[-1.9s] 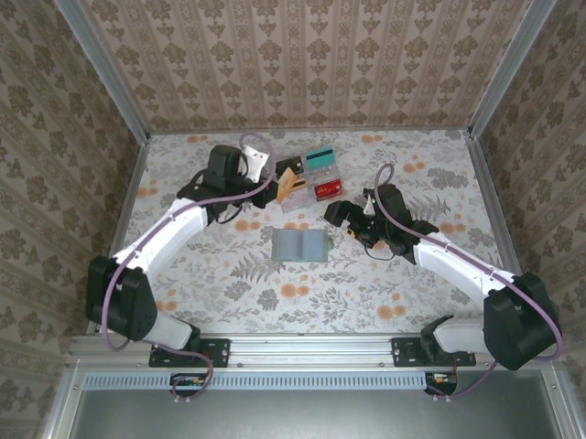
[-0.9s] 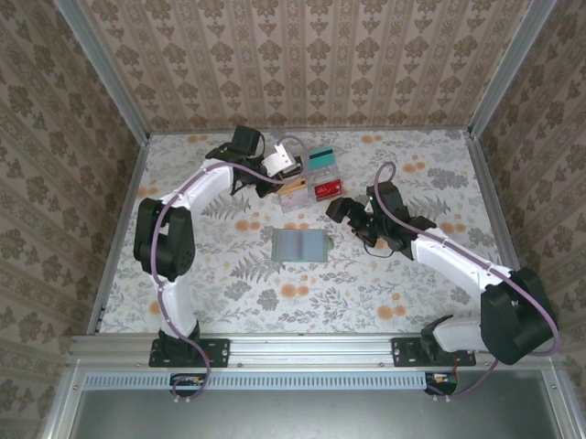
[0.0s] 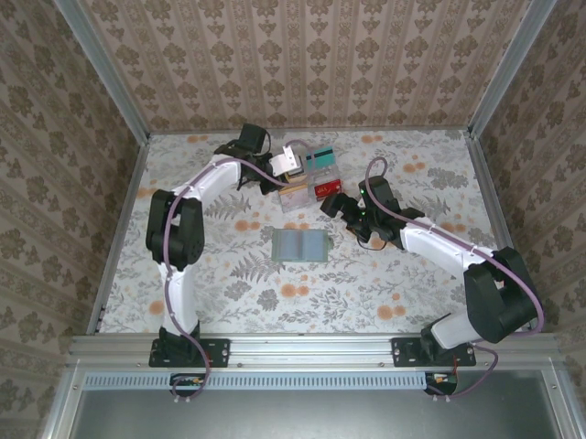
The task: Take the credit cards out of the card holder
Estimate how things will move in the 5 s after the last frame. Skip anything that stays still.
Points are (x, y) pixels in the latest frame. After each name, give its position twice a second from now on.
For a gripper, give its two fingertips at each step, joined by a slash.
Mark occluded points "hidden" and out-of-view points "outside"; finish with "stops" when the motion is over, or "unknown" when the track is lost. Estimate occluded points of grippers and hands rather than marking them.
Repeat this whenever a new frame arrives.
robot's left gripper: (287, 183)/(287, 183) (285, 180)/(287, 186) (276, 168)/(282, 178) (216, 170)/(246, 179) (204, 199)/(232, 192) (224, 206)/(244, 198) (264, 229)/(274, 224) (277, 242)/(284, 239) (280, 251)/(287, 248) stops
robot's right gripper: (324, 209)/(347, 226) (323, 208)/(345, 226) (318, 206)/(342, 222) (288, 236)/(311, 239) (296, 250)/(316, 250) (301, 251)/(319, 251) stops

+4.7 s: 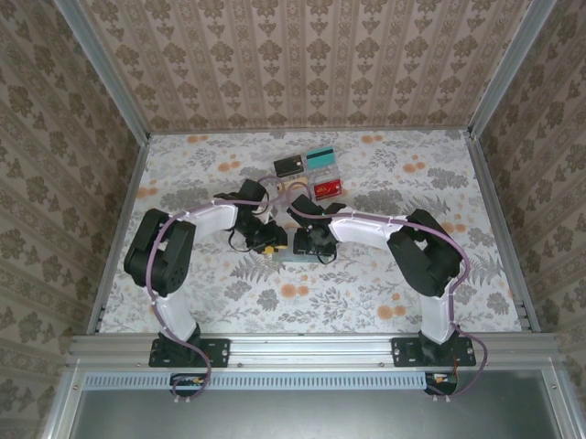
robot's left gripper: (277, 251)/(285, 248) (281, 251)/(287, 248) (283, 249)/(284, 249) (289, 244)/(296, 240) (308, 241)/(317, 236) (291, 231)/(301, 226) (277, 235)/(283, 231) (282, 241)/(284, 240) stops
robot's right gripper: (302, 250)/(318, 251) (302, 249)/(318, 251) (301, 248)/(318, 250) (306, 231)/(325, 235) (328, 226)/(348, 233) (320, 228)/(336, 233) (298, 235)/(307, 238) (301, 240)/(307, 242) (298, 237)/(303, 239) stops

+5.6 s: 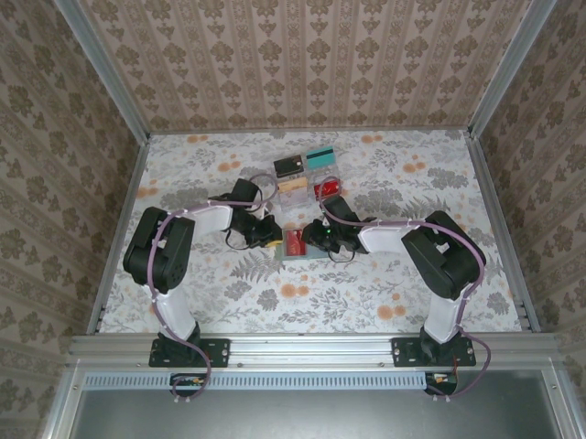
red card: (296, 242) (296, 242) (304, 239) (312, 236) (318, 228) (316, 200) (314, 192) (309, 195) (313, 194) (329, 186) (329, 183)
robot's left gripper: (279, 242)/(281, 241) (285, 239)/(287, 238) (286, 243)/(288, 242) (284, 242)/(290, 240) (275, 230)/(289, 224) (292, 212)/(306, 203) (304, 201)/(311, 196) (308, 198)/(308, 198) (305, 193)/(305, 193) (322, 182)/(322, 183) (324, 182)/(324, 183)
robot's right gripper: (304, 238)/(310, 241) (303, 238)/(309, 241) (300, 239)/(305, 242) (307, 236)/(307, 236) (325, 227)/(326, 227) (327, 198)/(327, 198) (324, 190)/(324, 191) (323, 192)/(327, 196) (333, 205)/(355, 222) (352, 206)/(375, 225) (350, 213)/(373, 232)

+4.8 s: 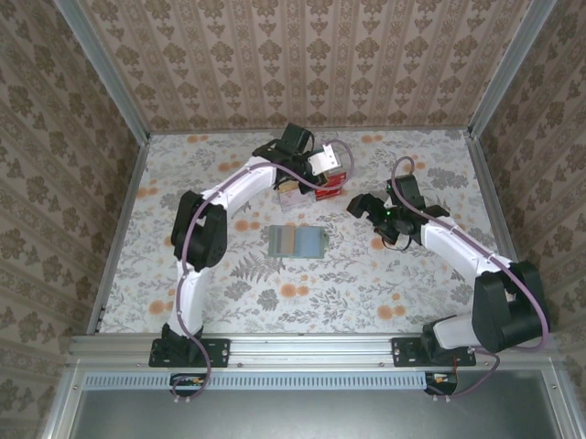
robot's left gripper: (325, 181)/(325, 181) (321, 183)/(321, 184) (319, 188)/(319, 188) (319, 179)/(321, 188) (282, 150)/(301, 170) (207, 169)/(240, 174) (197, 194)/(228, 186) (216, 205)/(244, 197) (246, 222)/(259, 215) (268, 236)/(278, 230) (277, 229)/(286, 224)
robot's right gripper: (351, 210)/(374, 229) (351, 211)/(374, 231) (350, 209)/(372, 229) (350, 210)/(371, 230) (332, 216)/(358, 230) (281, 239)/(305, 241) (290, 243)/(310, 243) (296, 248)/(314, 247) (299, 248)/(315, 247) stops

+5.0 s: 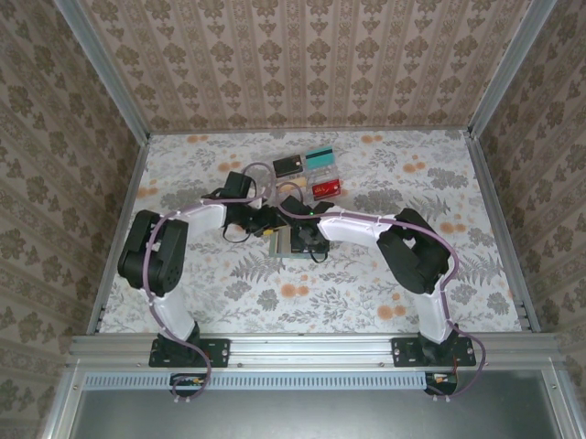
robot's left gripper: (277, 229)/(286, 225) (277, 233)/(286, 229) (277, 233)/(285, 229) (273, 230)/(281, 226) (280, 230)/(288, 226) (283, 231)/(291, 227) (287, 232)/(294, 228) (299, 232)/(307, 228) (301, 226)/(312, 220) (270, 227)/(279, 221) (275, 232)/(281, 229)
robot's right gripper: (301, 247)/(315, 247) (300, 245)/(316, 246) (294, 246)/(317, 245) (301, 248)/(316, 247) (303, 247)/(317, 247) (303, 246)/(317, 246) (303, 244)/(318, 244) (318, 228)/(335, 229) (320, 227)/(337, 229) (298, 232)/(310, 234) (297, 234)/(305, 236)

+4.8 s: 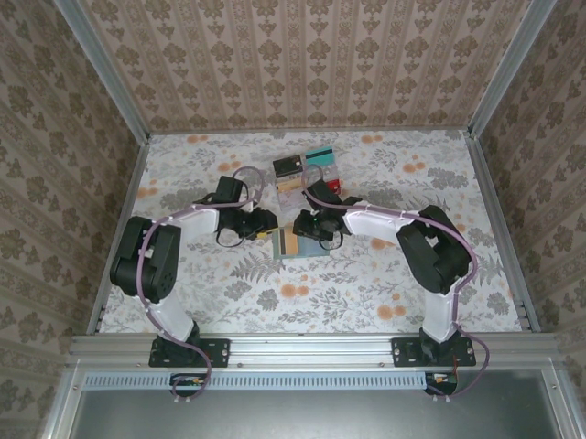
gold card 2: (288, 241) (288, 241) (289, 241) (289, 241) (289, 240) (291, 240) (293, 240) (295, 240) (296, 240) (297, 239) (307, 233)
robot's left gripper: (270, 232)/(278, 227) (276, 235)/(281, 232) (277, 238)/(281, 235) (276, 238)/(279, 236) (276, 238)/(278, 237) (275, 238)/(280, 236) (276, 238)/(279, 236) (276, 235)/(280, 234) (284, 239)/(287, 238) stops
robot's right gripper: (297, 231)/(306, 234) (296, 235)/(302, 237) (296, 234)/(301, 236) (295, 234)/(299, 236) (295, 234)/(297, 235) (299, 233)/(299, 233) (303, 235)/(303, 235) (304, 234)/(304, 234) (303, 234)/(305, 235) (301, 234)/(302, 234) (317, 229)/(318, 229)

